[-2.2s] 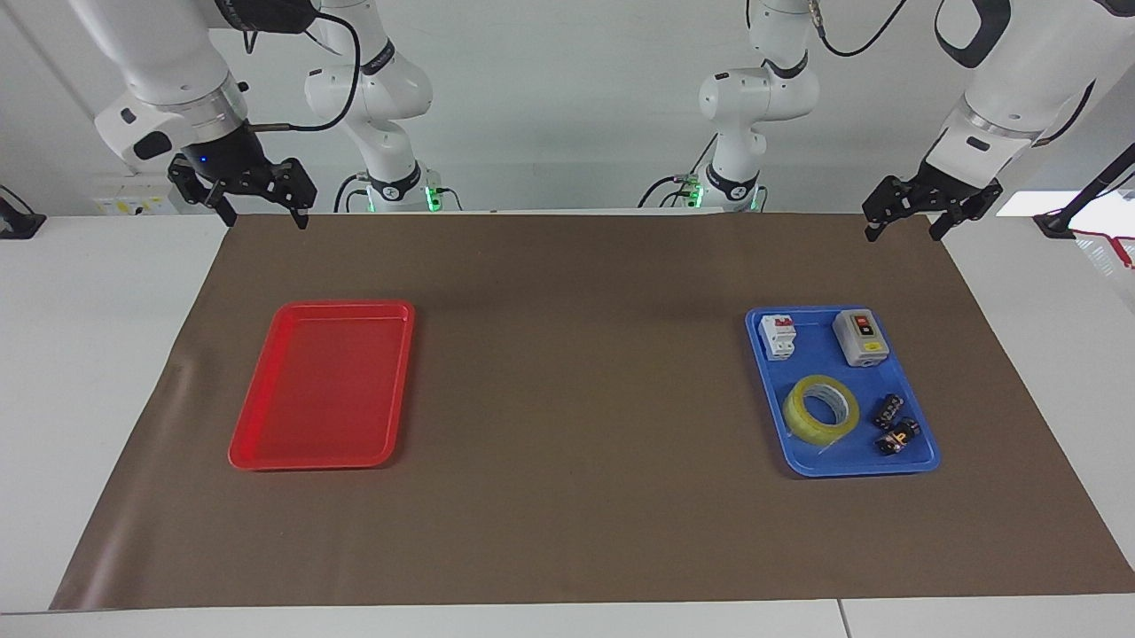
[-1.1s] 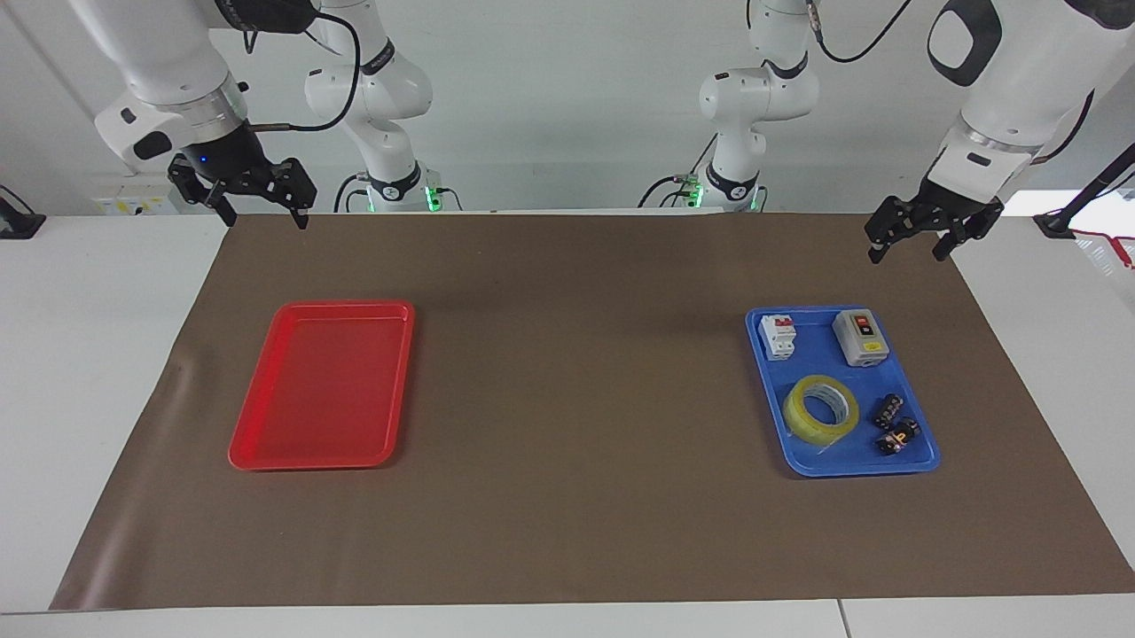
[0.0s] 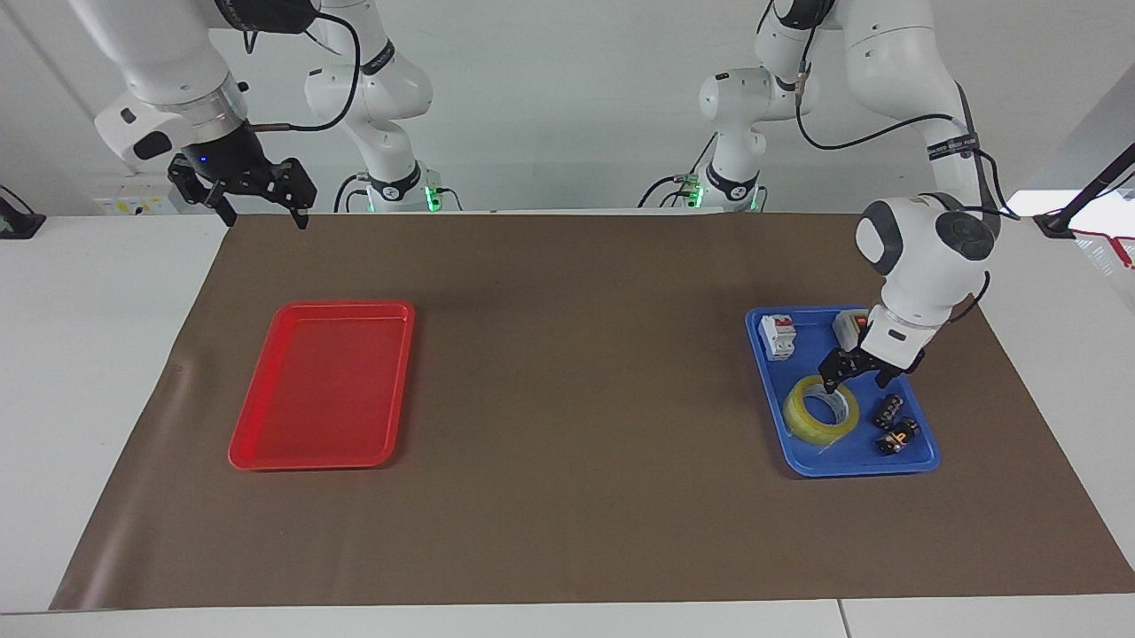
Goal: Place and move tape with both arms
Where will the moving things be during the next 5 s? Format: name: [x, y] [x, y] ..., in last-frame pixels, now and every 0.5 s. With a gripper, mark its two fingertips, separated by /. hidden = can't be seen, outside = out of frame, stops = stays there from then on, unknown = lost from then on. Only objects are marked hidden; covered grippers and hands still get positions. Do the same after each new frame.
yellow tape roll: [821, 409] [821, 409] [820, 407] [826, 402] [762, 386] [665, 372] [593, 371] [567, 368] stops
robot's left gripper: [834, 390]/[882, 384] [830, 402]/[870, 392] [836, 404]/[857, 398] [846, 401]/[856, 399] [816, 378]/[826, 375] [676, 363]/[686, 360] [608, 370]/[618, 366] [582, 361]/[592, 358] [579, 368]/[611, 356] [636, 356]/[684, 341] [747, 322]/[800, 313]
robot's right gripper: [233, 220]/[300, 223] [233, 220]/[300, 223] [233, 220]/[300, 223] [233, 220]/[300, 223] [233, 220]/[300, 223] [233, 220]/[300, 223] [233, 220]/[300, 223] [233, 220]/[300, 223] [233, 220]/[300, 223] [244, 223]/[312, 223] [364, 275]/[427, 264]

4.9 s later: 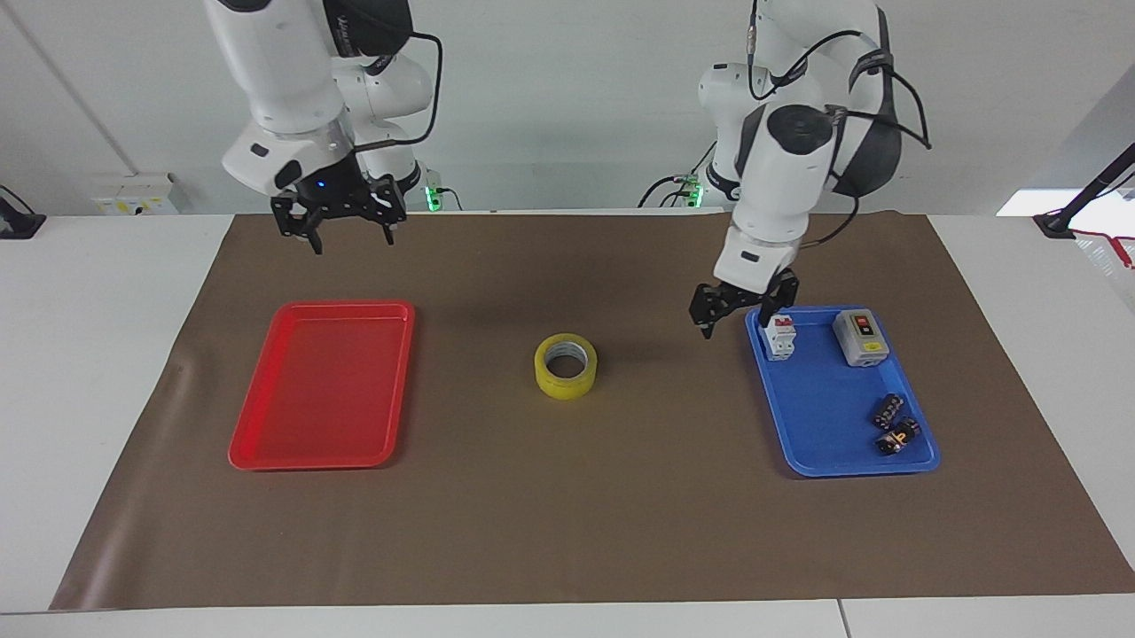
yellow tape roll: [566, 367] [566, 367] [566, 367] [566, 367] [565, 366] [539, 356] [446, 342] [347, 365] [333, 362] stops
robot's left gripper: [713, 333]/[766, 323] [815, 297]/[871, 291] [870, 282]/[926, 276] [876, 271]/[933, 265] [875, 256]/[932, 250] [866, 252]/[924, 248] [865, 245]/[923, 240] stops
robot's right gripper: [326, 251]/[392, 242] [467, 336]/[521, 326] [511, 374]/[559, 363] [517, 381]/[562, 370] [531, 382]/[547, 378] [523, 370]/[534, 368] [396, 352]/[409, 350] [313, 385]/[326, 381] [298, 379]/[310, 374] [299, 386]/[310, 382] [291, 390]/[318, 381]

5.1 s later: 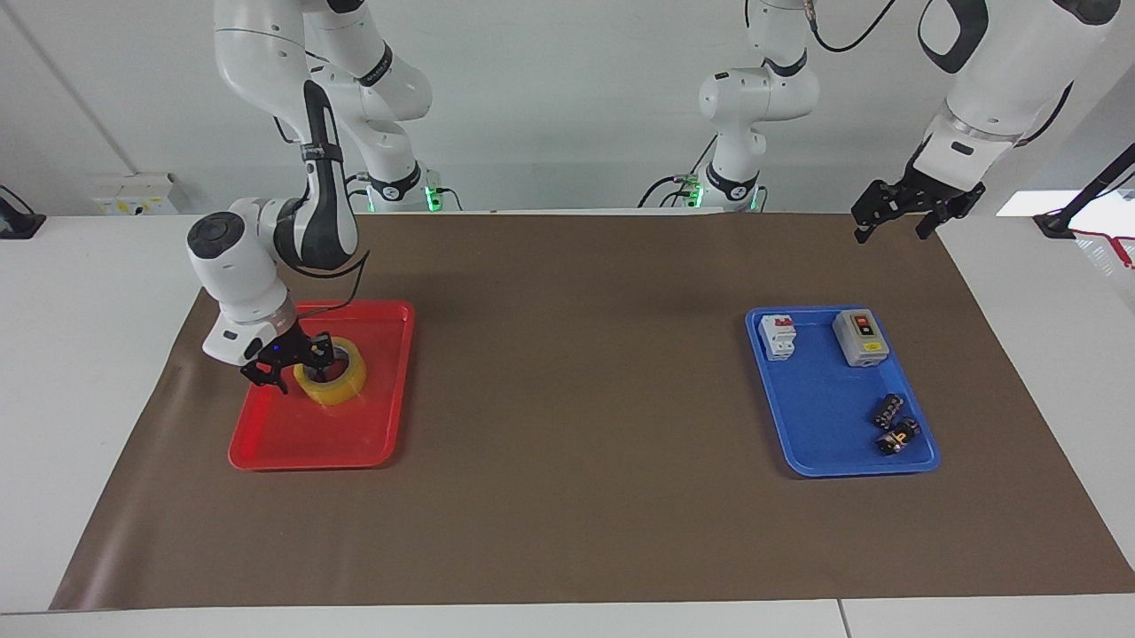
robot's right gripper: [286, 391]/[320, 380] [269, 360]/[326, 357] [263, 300]/[322, 304] [226, 235]/[288, 242] [231, 216]/[292, 226] [236, 205]/[299, 215] stops

